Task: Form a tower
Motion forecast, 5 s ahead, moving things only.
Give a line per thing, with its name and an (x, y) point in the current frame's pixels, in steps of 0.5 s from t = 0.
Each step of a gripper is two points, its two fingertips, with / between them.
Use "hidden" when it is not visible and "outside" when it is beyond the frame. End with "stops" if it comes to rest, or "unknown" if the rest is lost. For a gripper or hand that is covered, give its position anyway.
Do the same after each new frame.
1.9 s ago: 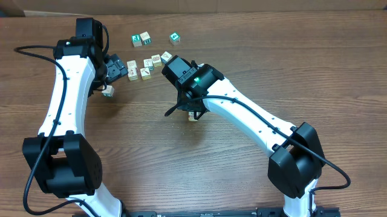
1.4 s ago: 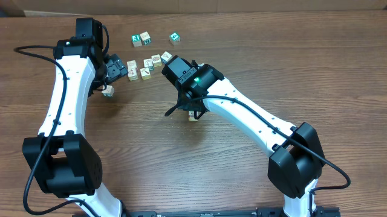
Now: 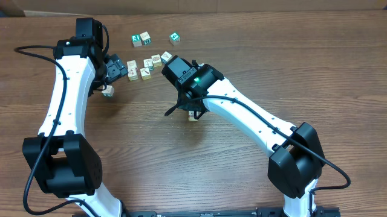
robot's right gripper: (193, 103)/(199, 104) (192, 103)/(199, 104) (192, 103)/(199, 104) (191, 103)/(200, 104) (191, 103)/(200, 104) (191, 102)/(199, 103) (191, 103)/(199, 103) (191, 103)/(199, 103) (187, 102)/(203, 102) (195, 82)/(220, 86) (218, 71)/(246, 79)

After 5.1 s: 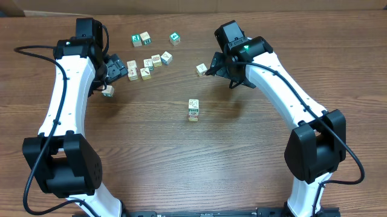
robot's left gripper: (93, 91)/(119, 75) (93, 91)/(119, 75) (93, 91)/(119, 75) (93, 91)/(119, 75) (93, 91)/(119, 75) (93, 91)/(119, 75) (95, 81)/(120, 64) (118, 84)/(143, 70) (112, 106)/(136, 93) (103, 128)/(126, 115) (99, 139)/(122, 125)

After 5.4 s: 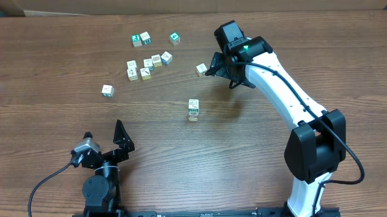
robot's right gripper: (218, 71)/(246, 79) (218, 71)/(246, 79) (218, 71)/(246, 79) (219, 72)/(247, 80) (222, 68)/(251, 69) (228, 81)/(255, 81) (246, 107)/(272, 105) (253, 124)/(280, 122) (257, 130)/(284, 127) (265, 127)/(293, 125) (272, 122)/(303, 119)

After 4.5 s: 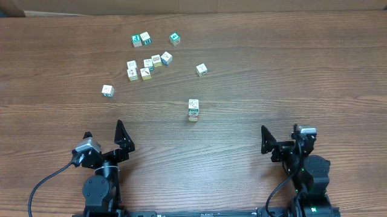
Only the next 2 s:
robot's right gripper: (265, 127)/(293, 125) (272, 122)/(303, 119) stops

